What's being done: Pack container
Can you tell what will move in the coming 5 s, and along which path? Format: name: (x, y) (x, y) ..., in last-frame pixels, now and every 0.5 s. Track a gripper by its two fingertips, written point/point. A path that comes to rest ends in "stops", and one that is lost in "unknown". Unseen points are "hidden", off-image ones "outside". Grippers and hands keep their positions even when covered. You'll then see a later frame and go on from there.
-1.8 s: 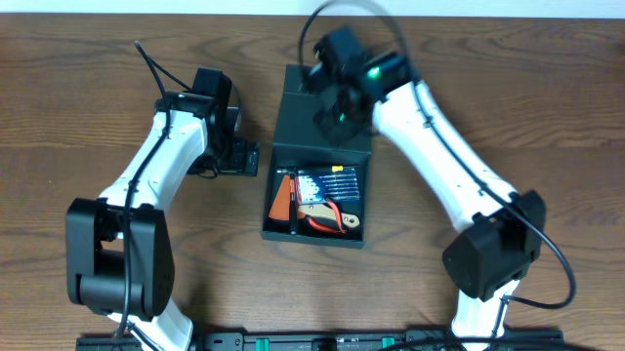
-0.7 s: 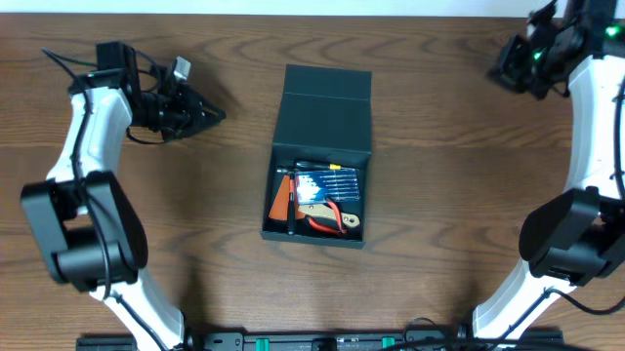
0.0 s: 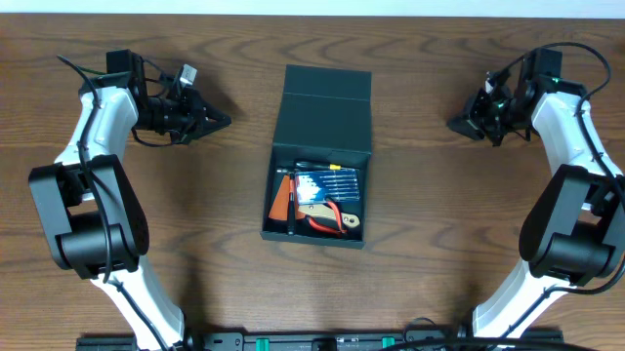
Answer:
robot's left gripper: (229, 121)/(229, 120) (243, 150)/(244, 150) (240, 171)/(240, 171) stops
robot's right gripper: (448, 123)/(448, 123) (412, 114)/(412, 114) (367, 127)/(367, 127) (300, 184)/(300, 184) (302, 226)/(302, 226) (289, 258)/(289, 258) (287, 255)/(287, 255) (294, 235)/(294, 235) stops

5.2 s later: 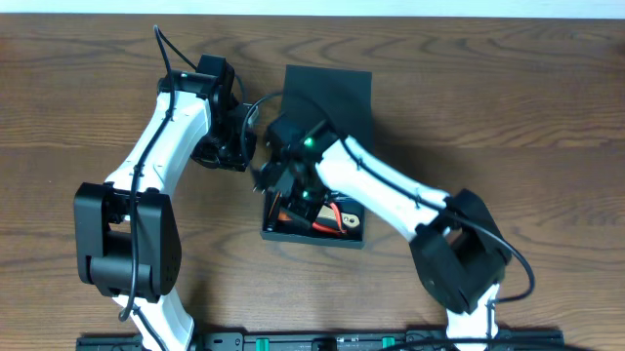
dark green box with hinged lid: (318, 157) (318, 157) (318, 157) (318, 157) (318, 157) (318, 157) (319, 157) (319, 154) (319, 146) (319, 138) (320, 130)
robot's left gripper: (243, 168)/(244, 169) (242, 167)/(244, 167) (215, 133)/(225, 131) (238, 140)/(239, 139) (258, 128)/(259, 128) (263, 122)/(263, 121) (280, 133)/(280, 133) (285, 119)/(285, 118) stops
robot's right gripper: (297, 217)/(297, 217) (331, 109)/(351, 96) (451, 63)/(451, 63) (411, 105)/(411, 105) (392, 123)/(392, 123) (380, 134)/(380, 134) (375, 131)/(375, 131) (365, 129)/(365, 129) (361, 129)/(361, 129) (368, 126)/(368, 126) (369, 119)/(369, 119)

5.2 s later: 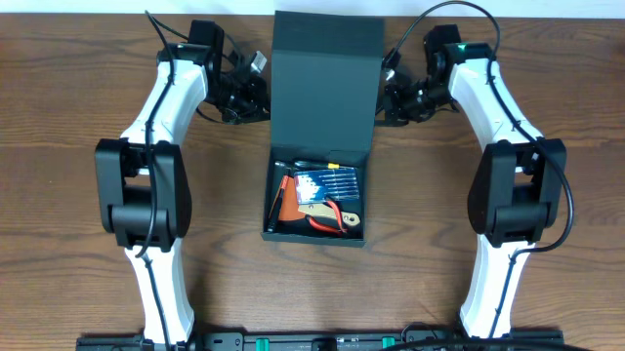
dark green box with hinged lid: (320, 127) (320, 134) (318, 145) (318, 149) (317, 156) (320, 183) (322, 198) stops
small hammer with red and black handle: (278, 196) (279, 196) (279, 196) (279, 197) (282, 204) (283, 209) hidden hidden hidden hidden hidden
robot's left gripper: (279, 114)/(279, 114) (273, 111)/(273, 111) (264, 104)/(265, 104) (264, 118)/(265, 118) (256, 145)/(257, 145) (249, 137)/(250, 137) (237, 133)/(238, 133) (200, 114)/(202, 114) (208, 132)/(209, 132) (253, 113)/(254, 113) (273, 126)/(274, 126)
robot's right gripper: (364, 121)/(364, 121) (363, 119)/(363, 119) (370, 115)/(370, 115) (371, 122)/(371, 122) (372, 127)/(372, 127) (377, 124)/(377, 124) (387, 115)/(387, 115) (451, 52)/(452, 52) (471, 71)/(471, 71) (385, 113)/(385, 113) (356, 160)/(356, 160)

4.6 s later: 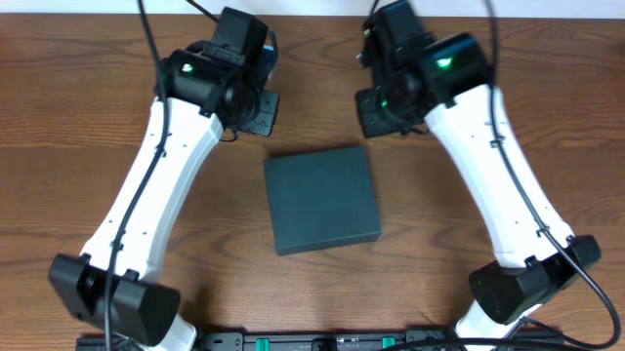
robot's left gripper: (257, 115)/(258, 116) (273, 126)/(274, 127) (274, 149)/(275, 149) (275, 160)/(275, 160) (274, 168)/(275, 168) (274, 169)/(275, 169) (274, 169)/(275, 169) (240, 142)/(269, 151) (128, 117)/(183, 116) (122, 152)/(183, 150) (148, 185)/(204, 185)
robot's right gripper: (375, 121)/(375, 121) (356, 172)/(356, 172) (356, 196)/(356, 196) (353, 214)/(353, 214) (351, 212)/(351, 212) (349, 210)/(349, 210) (345, 210)/(349, 208) (349, 143)/(375, 134) (458, 50)/(509, 50) (476, 117)/(526, 122) (443, 180)/(495, 182)

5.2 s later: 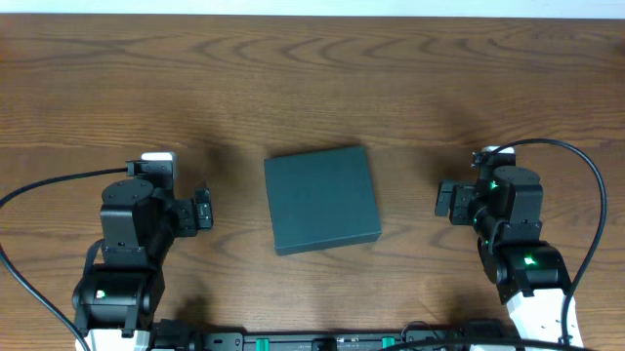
robot's left gripper: (148, 184)/(204, 185) (149, 184)/(205, 185) (150, 184)/(205, 185) (150, 184)/(205, 185) (150, 184)/(205, 185) (150, 184)/(205, 185) (150, 196)/(206, 198) (174, 198)/(228, 210) (178, 191)/(231, 202) (180, 196)/(232, 205) (181, 196)/(232, 205)
robot's right gripper: (443, 179)/(495, 182) (442, 180)/(495, 182) (449, 207)/(507, 204) (439, 192)/(494, 189) (438, 195)/(493, 193) stops

